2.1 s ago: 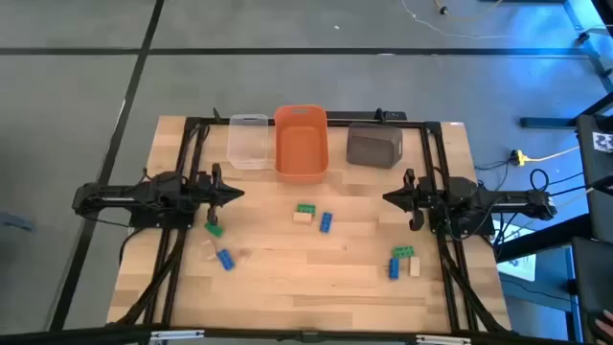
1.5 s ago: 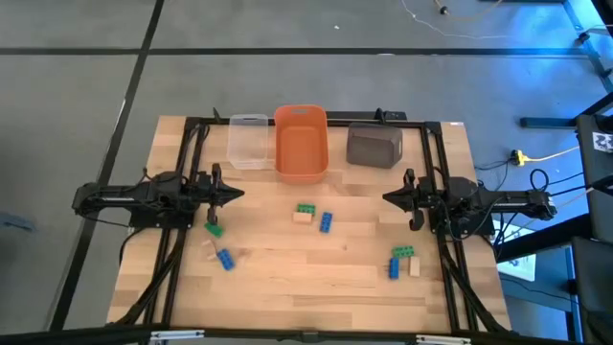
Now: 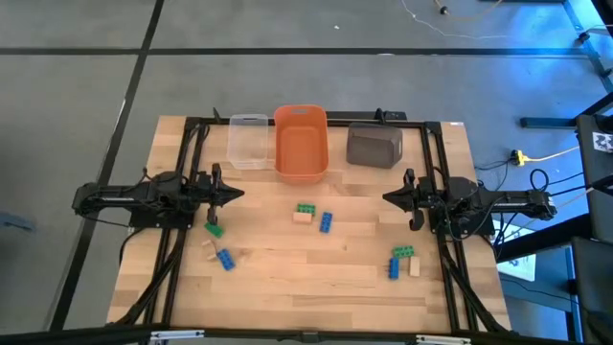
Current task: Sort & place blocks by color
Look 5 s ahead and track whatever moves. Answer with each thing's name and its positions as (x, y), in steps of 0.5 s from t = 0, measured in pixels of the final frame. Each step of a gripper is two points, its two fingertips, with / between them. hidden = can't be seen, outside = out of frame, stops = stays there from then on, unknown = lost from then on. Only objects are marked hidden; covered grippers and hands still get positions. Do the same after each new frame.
robot's left gripper: (244, 194)/(244, 194) (244, 194)/(244, 194) (244, 194)/(244, 194) (244, 194)/(244, 194) (244, 194)/(244, 194) (244, 194)/(244, 194) (244, 194)/(244, 194) (244, 194)/(244, 194) (244, 194)/(244, 194) (234, 184)/(234, 184) (233, 159)/(232, 164)

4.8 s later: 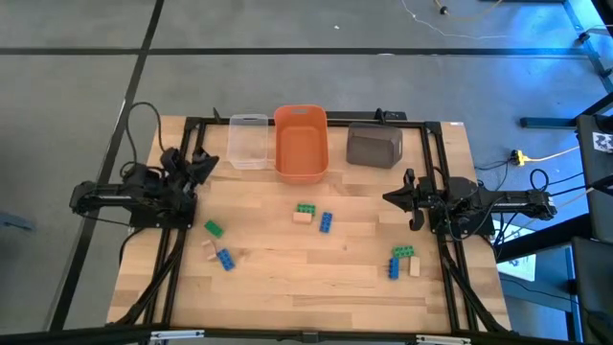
blue toy brick: (225, 259) (225, 259) (225, 259) (225, 259) hidden hidden hidden hidden (274, 196) (272, 189) (270, 182)
robot's left gripper: (220, 158)/(220, 159) (247, 177)/(244, 190) (222, 243)/(212, 260) (225, 257)/(213, 270) (230, 255)/(218, 267) (234, 257)/(220, 268) (234, 258)/(220, 268) (236, 258)/(230, 263) (276, 208)/(274, 217) (275, 178)/(275, 186) (275, 177)/(275, 185)

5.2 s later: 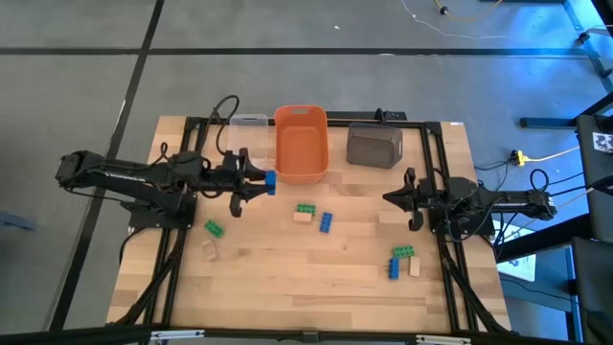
blue toy brick: (270, 183) (272, 182) (277, 187) (291, 186) (297, 188) (307, 190) (322, 188) (338, 186) (353, 169) (369, 142) hidden
robot's left gripper: (275, 178)/(275, 186) (275, 172)/(275, 179) (282, 183)/(282, 190) (297, 178)/(297, 185) (301, 183)/(301, 190) (303, 189)/(303, 196) (303, 191)/(302, 200) (282, 168)/(281, 181) (251, 153)/(252, 163) (249, 148)/(250, 159) (249, 148)/(251, 159)
robot's right gripper: (383, 198)/(383, 196) (403, 176)/(402, 176) (384, 161)/(383, 159) (322, 192)/(323, 178) (297, 208)/(298, 192) (291, 206)/(292, 192) (293, 207)/(293, 199) (323, 202)/(324, 193) (349, 181)/(350, 173) (363, 143)/(370, 139) (364, 148)/(373, 147)

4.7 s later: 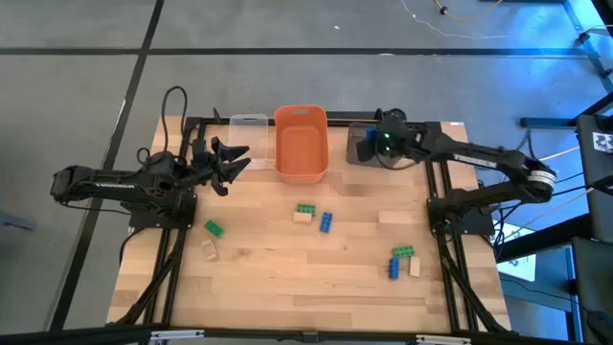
blue toy brick: (371, 138) hidden hidden (363, 150) stops
robot's left gripper: (249, 148)/(251, 159) (249, 148)/(251, 159) (254, 158)/(254, 169) stops
robot's right gripper: (364, 144)/(371, 142) (364, 148)/(374, 147) (349, 171)/(351, 163) (351, 187)/(351, 176) (349, 187)/(350, 178) (325, 213)/(331, 209) (319, 217)/(329, 215) (319, 217)/(329, 214) (321, 216)/(337, 215) (320, 218)/(336, 218) (321, 224)/(337, 223)

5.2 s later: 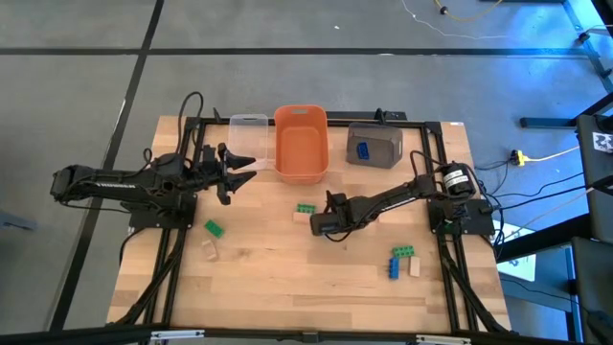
blue toy brick: hidden (352, 216) (350, 206) (345, 193) (342, 171) (339, 149) (331, 139) (322, 130) (319, 128) (326, 130) (348, 145)
robot's right gripper: (328, 225)/(340, 223) (356, 222)/(363, 219) (346, 206)/(349, 203) (343, 201)/(345, 198) (339, 169)/(340, 164) (338, 159)/(339, 153) (336, 151)/(338, 145) (315, 133)/(318, 126) (315, 133)/(318, 126) (319, 134)/(324, 129) (350, 148)/(356, 143)

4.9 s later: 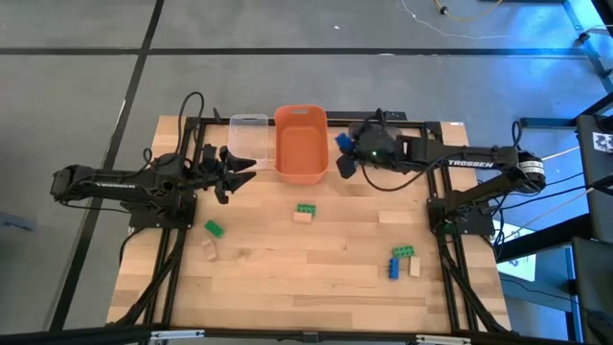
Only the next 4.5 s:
blue toy brick: (344, 145) (362, 145) (372, 143) hidden hidden hidden (375, 150) hidden hidden hidden
robot's right gripper: (342, 149)/(349, 144) (363, 151)/(370, 147) (371, 143)/(378, 142) (372, 148)/(386, 149) (353, 145)/(368, 143) (349, 152)/(349, 140) (350, 171)/(345, 154) stops

